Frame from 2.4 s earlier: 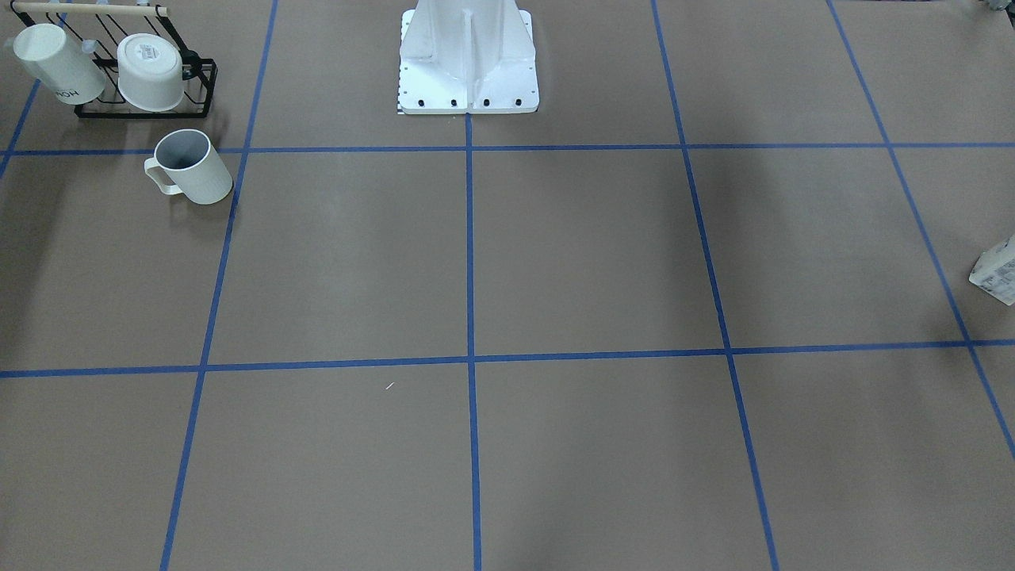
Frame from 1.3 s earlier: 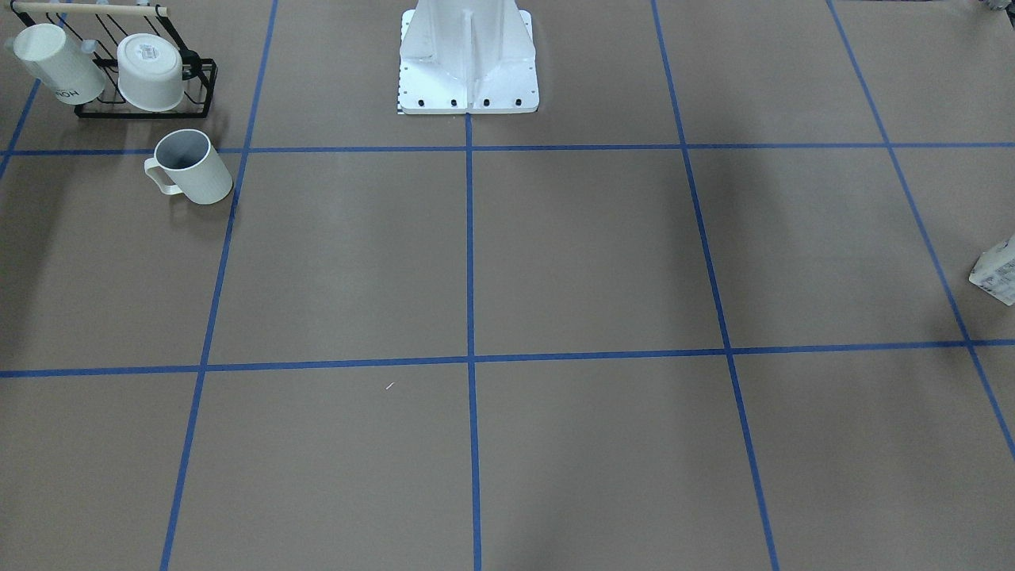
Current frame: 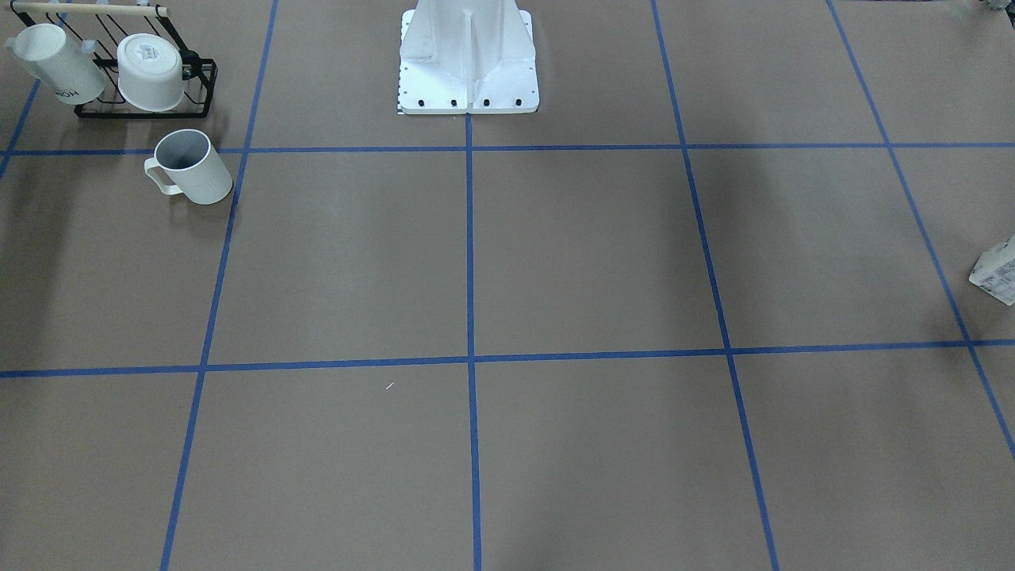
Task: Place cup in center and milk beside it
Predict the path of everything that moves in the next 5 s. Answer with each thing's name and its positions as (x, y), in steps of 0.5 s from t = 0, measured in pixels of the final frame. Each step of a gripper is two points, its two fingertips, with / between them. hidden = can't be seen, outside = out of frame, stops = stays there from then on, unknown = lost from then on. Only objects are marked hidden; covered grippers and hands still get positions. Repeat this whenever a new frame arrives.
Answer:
white mug: (192, 167) (192, 167) (192, 167) (192, 167) (192, 167) (192, 167) (192, 167) (192, 167) (199, 175) (214, 193) (229, 212)
robot's right gripper: outside outside outside (95, 196)/(34, 219) (133, 176)/(79, 189) (160, 171)/(109, 175) (188, 157)/(139, 160) (192, 153)/(143, 155) (195, 153)/(159, 155) (173, 159)/(171, 159) (172, 182)/(170, 183)

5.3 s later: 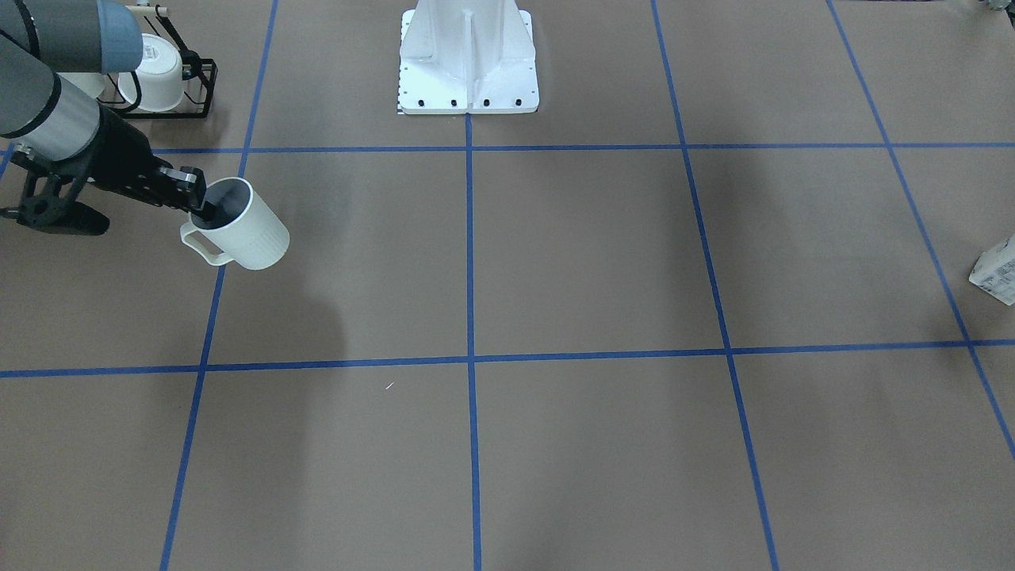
white mug: (239, 224) (344, 267) (420, 300) (435, 309) (449, 318) stops
robot's right gripper: (211, 214)/(208, 214) (327, 268)/(324, 268) (416, 296)/(413, 296) (436, 308)/(433, 308) (437, 309)/(422, 309) (438, 315)/(375, 312) (341, 307)/(269, 301) (293, 303)/(221, 298) stops

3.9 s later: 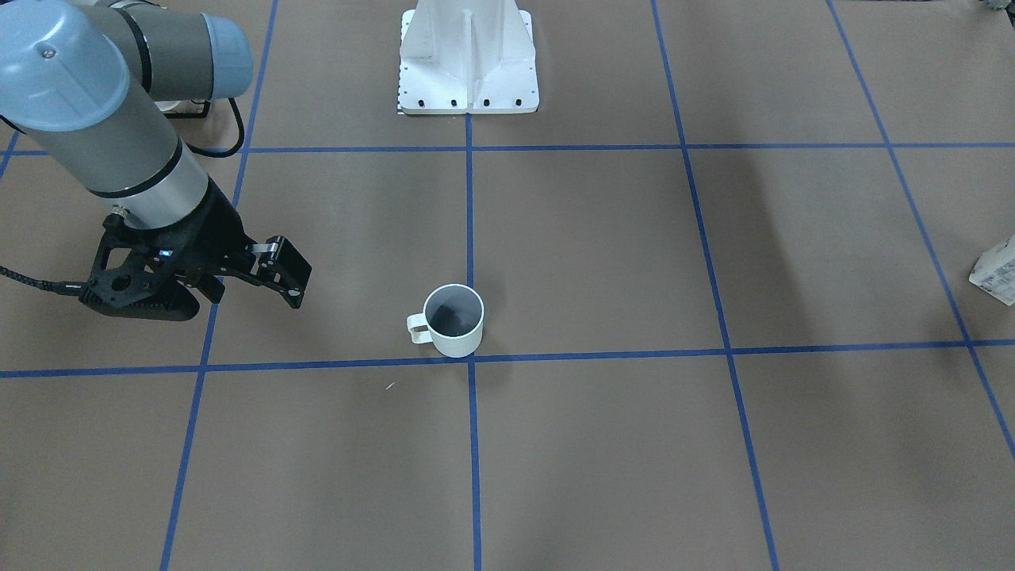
blue and white milk carton: (1001, 270) (1001, 270) (1001, 270) (1001, 269) (1001, 268) (1001, 267) (1003, 277) (957, 297) (873, 321) (787, 344) (661, 325)
robot's left gripper: outside outside outside outside outside outside outside outside (1008, 295)/(977, 301) (825, 310)/(790, 313) (654, 298)/(621, 299)
robot's right gripper: (296, 301)/(223, 297) (296, 301)/(224, 296) (294, 302)/(222, 297) (295, 302)/(223, 296) (297, 301)/(225, 295) (303, 296)/(232, 291) (302, 290)/(231, 285) (279, 286)/(209, 280) (240, 287)/(171, 279) (202, 295)/(130, 288) (188, 297)/(117, 289)

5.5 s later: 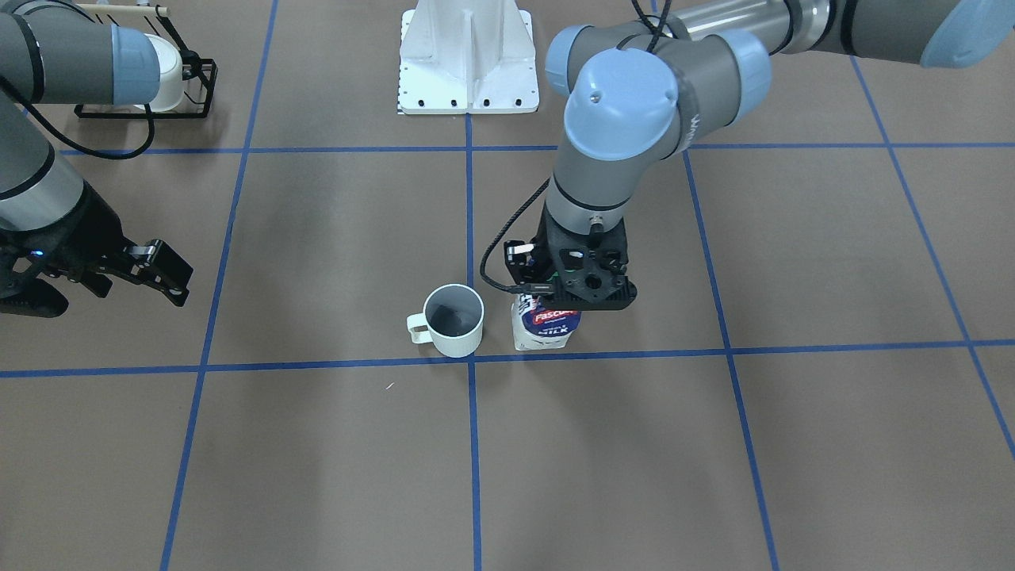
blue and white milk carton: (544, 308) (531, 307) (522, 306) stops
robot's left gripper: (566, 281)/(534, 281) (535, 288)/(504, 288) (534, 286)/(499, 286) (555, 276)/(488, 275) (619, 246)/(547, 247) (855, 236)/(778, 236) outside/(1013, 223) outside outside outside outside
robot's right gripper: (182, 299)/(111, 291) (179, 299)/(108, 291) (179, 299)/(108, 291) (176, 298)/(105, 290) (151, 308)/(79, 298) (43, 318)/outside outside outside outside outside outside

